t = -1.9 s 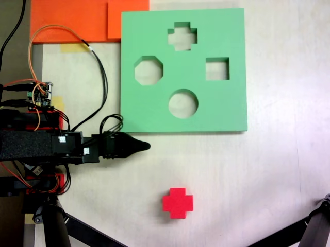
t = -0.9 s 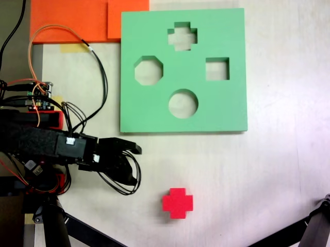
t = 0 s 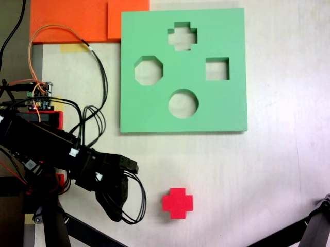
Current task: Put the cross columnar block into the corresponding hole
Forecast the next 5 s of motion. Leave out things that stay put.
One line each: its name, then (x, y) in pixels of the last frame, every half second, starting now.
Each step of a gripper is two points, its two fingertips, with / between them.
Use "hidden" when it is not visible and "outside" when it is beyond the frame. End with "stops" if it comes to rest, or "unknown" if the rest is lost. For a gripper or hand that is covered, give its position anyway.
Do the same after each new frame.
gripper: (133, 218)/(133, 174) (160, 234)/(157, 186) (184, 229)/(177, 182) (187, 226)/(180, 180) (184, 227)/(176, 182) (180, 232)/(172, 187) (185, 233)/(177, 189) (187, 231)/(178, 187) (187, 231)/(178, 187) (190, 233)/(180, 190) (190, 233)/(179, 190)

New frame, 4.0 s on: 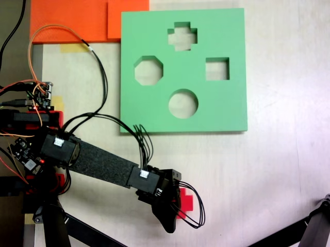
red cross-shaped block: (178, 203) (180, 203) (183, 202) (186, 202) (184, 203) (183, 202) (179, 202) (175, 196) (180, 155) (184, 114) (182, 88)
gripper: (187, 231)/(178, 187) (190, 233)/(180, 190) (190, 233)/(179, 190) (193, 228)/(185, 195) (192, 227)/(185, 195) (188, 227)/(183, 195) (179, 224)/(175, 193) (174, 222)/(170, 192) (185, 216)/(181, 183) (193, 142)/(182, 113) (184, 96)/(168, 69)

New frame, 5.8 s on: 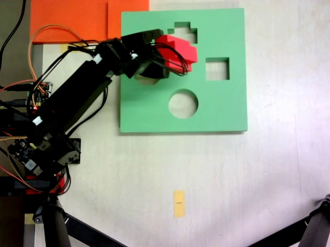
red cross-shaped block: (176, 54) (177, 37) (175, 30) (176, 31) (181, 35) (182, 36) (180, 34) stops
gripper: (183, 70)/(165, 44) (185, 53)/(166, 27) (180, 43)/(161, 17) (182, 46)/(166, 19) (186, 52)/(172, 25) (191, 50)/(177, 23) (188, 45)/(172, 20) (186, 43)/(170, 18) (186, 46)/(170, 21) (186, 47)/(172, 22) (187, 49)/(173, 25)

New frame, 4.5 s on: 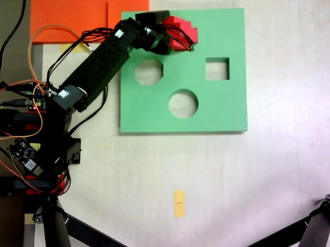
gripper: (186, 47)/(172, 22) (187, 49)/(173, 25) (187, 49)/(173, 24) (184, 46)/(170, 21) (179, 45)/(166, 20) (177, 46)/(165, 20) (169, 54)/(160, 32) (170, 56)/(160, 34) (173, 59)/(163, 35) (174, 56)/(162, 31) (163, 81)/(143, 61)

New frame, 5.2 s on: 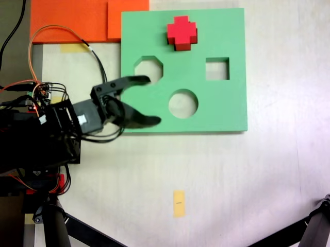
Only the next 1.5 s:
gripper: (163, 112)/(149, 86) (169, 156)/(153, 152) (153, 152)/(139, 153) (153, 151)/(139, 152)

